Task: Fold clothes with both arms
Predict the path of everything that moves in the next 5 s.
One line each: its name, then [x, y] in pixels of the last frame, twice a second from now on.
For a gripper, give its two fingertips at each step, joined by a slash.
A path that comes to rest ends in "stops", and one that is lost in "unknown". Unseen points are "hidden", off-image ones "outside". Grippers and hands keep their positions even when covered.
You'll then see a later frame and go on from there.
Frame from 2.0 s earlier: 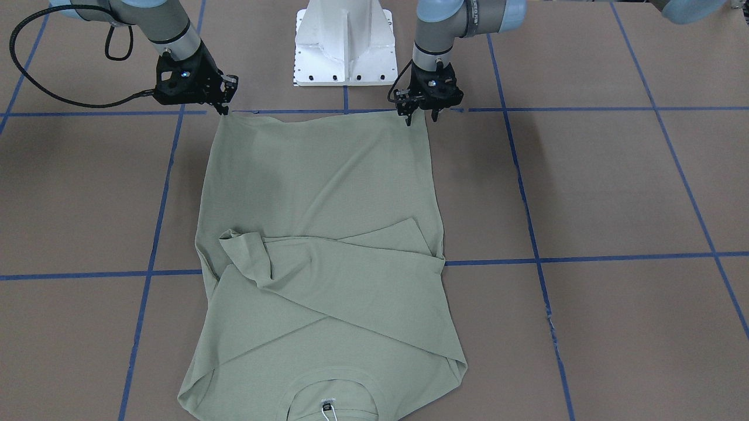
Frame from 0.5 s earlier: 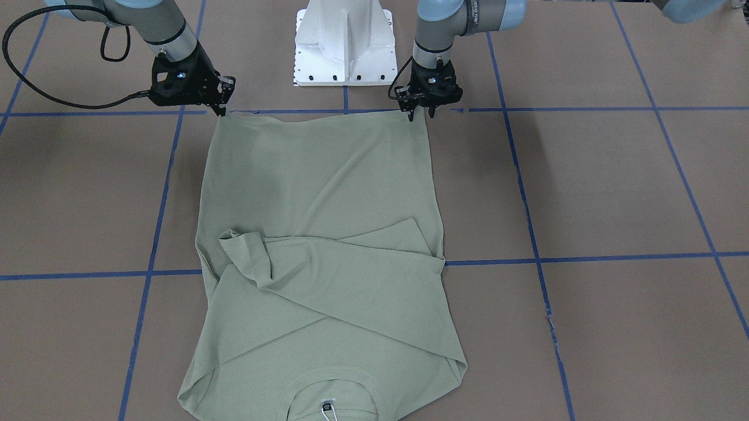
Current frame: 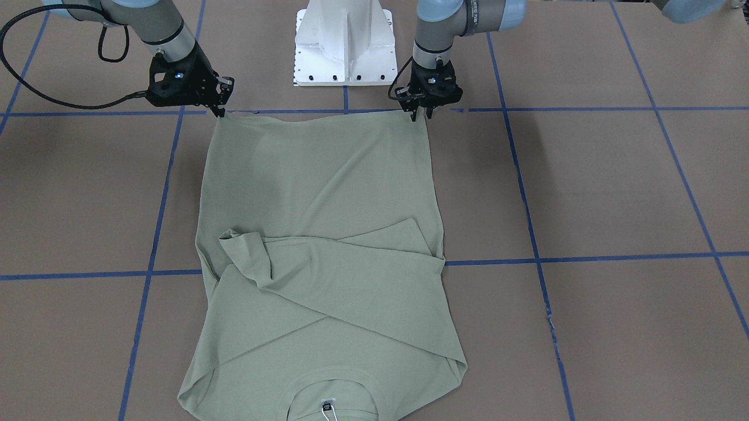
green long-sleeved shirt: [323, 275] [323, 273] [324, 271] [325, 262] [326, 234] [327, 207] [329, 209] [331, 237] [332, 250] stops
robot's left gripper: [428, 117]/[413, 119] [425, 118]/[417, 119] [420, 113]/[420, 113] [422, 91]/[421, 91] [428, 48]/[427, 48] [430, 32]/[429, 32] [451, 76]/[450, 76] [468, 144]/[467, 144] [475, 193]/[475, 193] [468, 239]/[468, 239] [474, 262]/[474, 262]
robot's right gripper: [222, 116]/[221, 116] [222, 116]/[221, 116] [221, 116]/[220, 116] [215, 103]/[215, 103] [207, 50]/[207, 50] [206, 45]/[205, 46] [184, 114]/[183, 114] [184, 183]/[183, 184] [186, 241]/[185, 241] [195, 291]/[194, 291] [202, 309]/[201, 309]

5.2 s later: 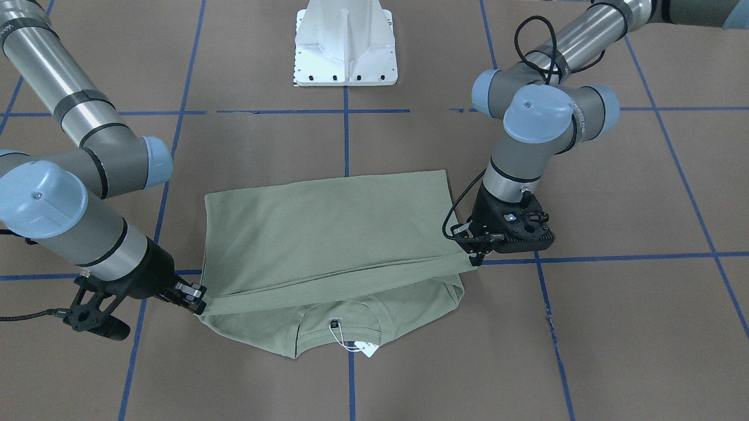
green long-sleeved shirt: [331, 256] [331, 257] [331, 258] [331, 258] [332, 258] [332, 258] [332, 258] [332, 258] [332, 258] [325, 250] [296, 215]
robot's left gripper: [475, 267]/[475, 267] [479, 273]/[479, 273] [478, 282]/[478, 282] [477, 283]/[474, 283] [496, 277]/[458, 280] [495, 270]/[452, 274] [495, 268]/[452, 271] [495, 267]/[452, 271] [497, 267]/[454, 270] [496, 266]/[453, 269] [487, 261]/[444, 263]
robot's right gripper: [202, 311]/[201, 310] [198, 315]/[197, 315] [198, 317]/[197, 316] [209, 312]/[205, 311] [220, 306]/[183, 300] [228, 236]/[190, 236] [231, 206]/[195, 205] [229, 207]/[202, 206] [219, 207]/[216, 207] [205, 190]/[204, 190] [182, 130]/[181, 130]

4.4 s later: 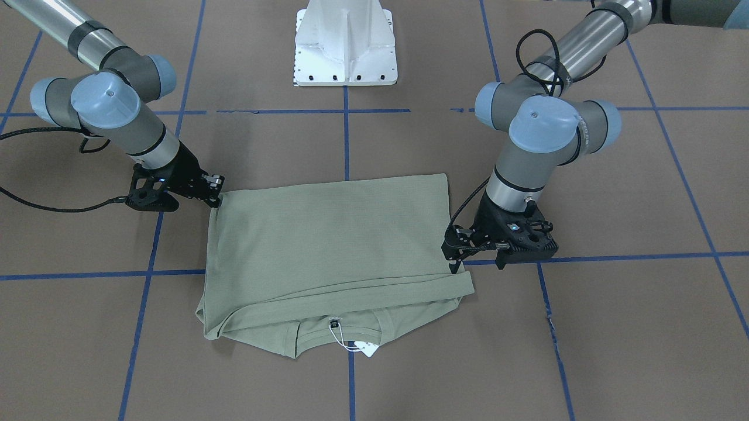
green long-sleeved shirt: [332, 258] [303, 224] [274, 189] [253, 164] [253, 165] [253, 166] [253, 166] [253, 166] [253, 166] [253, 166] [263, 171]
robot's left gripper: [496, 266]/[454, 270] [490, 263]/[447, 266] [478, 255]/[436, 257] [468, 247]/[426, 247] [425, 207]/[386, 206] [396, 169]/[363, 173] [401, 162]/[369, 171] [395, 156]/[365, 164] [388, 157]/[364, 163] [384, 157]/[364, 163] [375, 162]/[374, 162]
robot's right gripper: [212, 199]/[212, 199] [183, 145]/[183, 145] [195, 77]/[195, 77] [216, 40]/[209, 41] [231, 57]/[201, 61] [241, 75]/[209, 82] [243, 83]/[211, 90] [242, 85]/[210, 92] stops

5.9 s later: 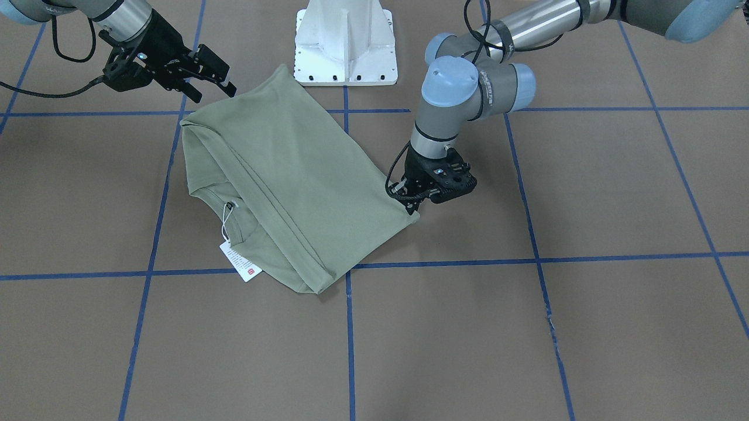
green long-sleeved shirt: [288, 182] [305, 206] [323, 229] [341, 253] stops
robot's left gripper: [411, 212]/[411, 212] [435, 281]/[434, 282] [429, 333]/[428, 333] [418, 359]/[416, 359] [448, 367]/[417, 369] [484, 326]/[438, 324] [508, 269]/[462, 265] [509, 253]/[463, 248] [507, 254]/[462, 250] stops
robot's right gripper: [234, 95]/[202, 101] [236, 95]/[204, 102] [236, 94]/[205, 101] [237, 93]/[205, 100] [237, 98]/[205, 105] [251, 126]/[216, 133] [296, 155]/[255, 162] [315, 162]/[277, 174] [314, 156]/[277, 170] [307, 160]/[271, 173] [303, 161]/[267, 174]

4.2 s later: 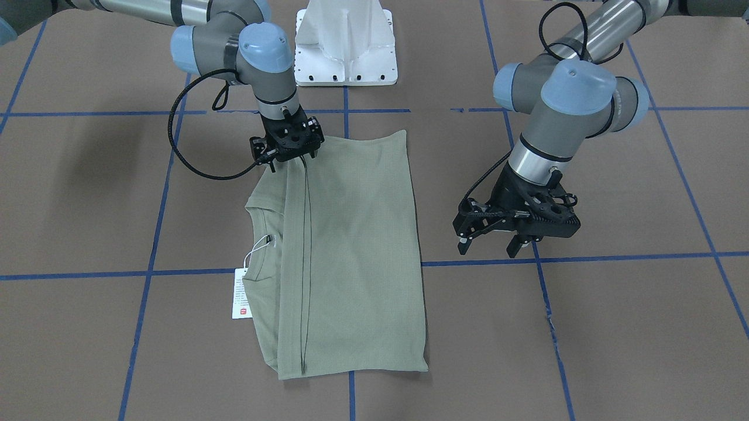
robot's right gripper: [310, 157]/[275, 171] [306, 160]/[270, 174] [297, 164]/[261, 176] [261, 161]/[223, 172] [276, 160]/[238, 173] [311, 168]/[277, 182] [310, 170]/[291, 178] [307, 172]/[294, 177] [307, 172]/[295, 177] [306, 173]/[295, 177] [299, 175]/[299, 175]

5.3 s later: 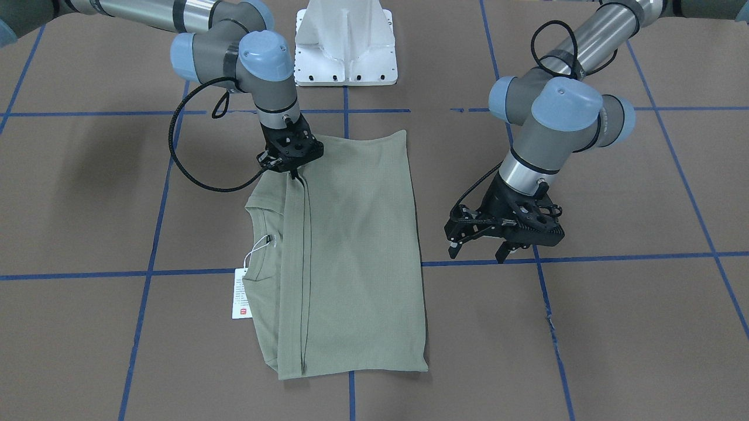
robot's left gripper: [496, 260]/[453, 255] [488, 257]/[445, 252] [482, 255]/[440, 249] [482, 254]/[440, 249] [480, 254]/[438, 247] [478, 252]/[435, 243] [476, 248]/[432, 239] [476, 245]/[432, 235] [477, 245]/[433, 235] [476, 244]/[433, 234] [473, 240]/[429, 228]
robot's right gripper: [294, 177]/[294, 177] [267, 174]/[267, 174] [253, 163]/[246, 166] [276, 172]/[239, 185] [291, 216]/[249, 229] [300, 257]/[258, 272] [288, 262]/[246, 278] [284, 258]/[242, 274] [288, 250]/[247, 267] [286, 248]/[245, 264] [279, 251]/[237, 266]

